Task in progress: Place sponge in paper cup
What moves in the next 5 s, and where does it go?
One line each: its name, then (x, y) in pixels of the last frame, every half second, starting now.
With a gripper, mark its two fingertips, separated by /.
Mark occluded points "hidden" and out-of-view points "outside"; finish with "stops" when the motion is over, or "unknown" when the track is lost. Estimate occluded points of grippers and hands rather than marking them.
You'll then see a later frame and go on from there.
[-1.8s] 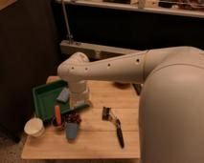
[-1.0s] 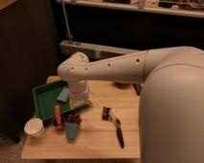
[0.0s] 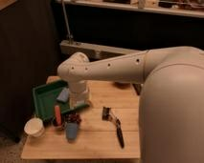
robot's right gripper: (72, 108)/(92, 106) (72, 108)/(92, 106) (72, 108)/(92, 106) (72, 108)/(92, 106) (66, 97)/(84, 96) (64, 84)/(80, 88) (61, 83)/(77, 88) (58, 83)/(74, 86) (57, 88)/(72, 90) (57, 92)/(72, 94) (58, 96)/(70, 97)

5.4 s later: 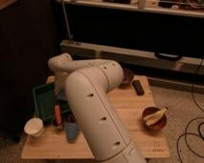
blue sponge: (62, 94) (54, 92) (43, 102) (37, 112) (36, 119) (34, 125) (34, 127) (34, 127) (34, 127) (32, 126) (31, 125)
robot's right gripper: (62, 94)/(65, 94) (57, 89)/(58, 89) (44, 99)/(46, 99) (38, 115)/(39, 114) (42, 121)/(43, 119) (32, 125)/(33, 124) (27, 128)/(28, 127) (31, 126)/(32, 125) (35, 125)/(36, 123) (32, 124)/(33, 122) (32, 123)/(33, 121)

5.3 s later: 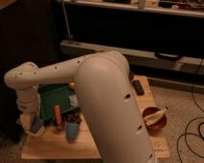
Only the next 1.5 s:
blue sponge: (30, 124) (31, 124) (33, 124) (35, 125)
robot's right gripper: (32, 122)/(32, 121) (28, 129)/(36, 116) (25, 134)/(38, 113) (24, 134)/(38, 114)

